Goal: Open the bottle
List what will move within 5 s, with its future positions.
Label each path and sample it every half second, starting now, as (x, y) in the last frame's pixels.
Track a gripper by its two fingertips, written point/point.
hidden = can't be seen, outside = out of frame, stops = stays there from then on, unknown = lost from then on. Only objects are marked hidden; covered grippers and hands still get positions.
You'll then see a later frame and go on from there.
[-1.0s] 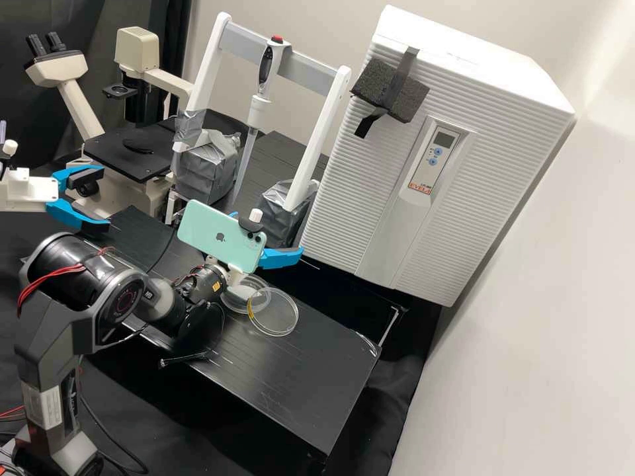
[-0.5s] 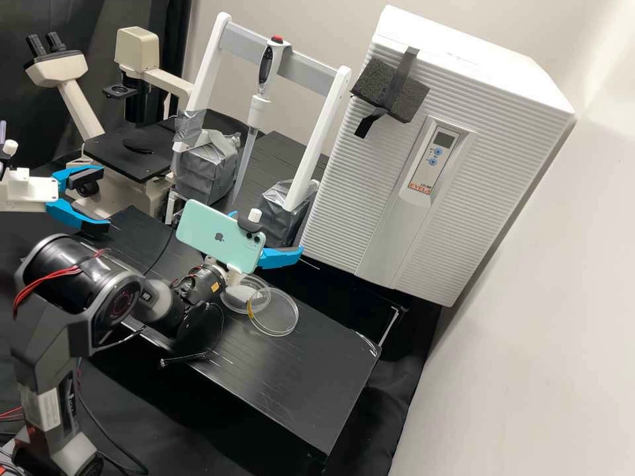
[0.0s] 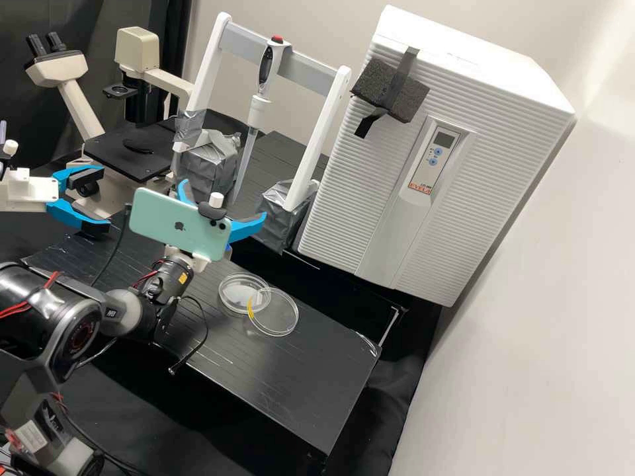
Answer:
white bottle cap: hidden (212, 225) (212, 225) (212, 225) (212, 225) (212, 225) (216, 226) (215, 225) (213, 223) (211, 215) (195, 226)
robot's right gripper: (266, 220)/(178, 182) (244, 229)/(155, 199) (239, 234)/(152, 209) (210, 216)/(186, 209) (210, 217)/(188, 211) (222, 220)/(199, 214) (230, 224)/(208, 216) (225, 222)/(203, 215) (224, 218)/(202, 212) (215, 211)/(192, 204) (185, 230)/(159, 225)

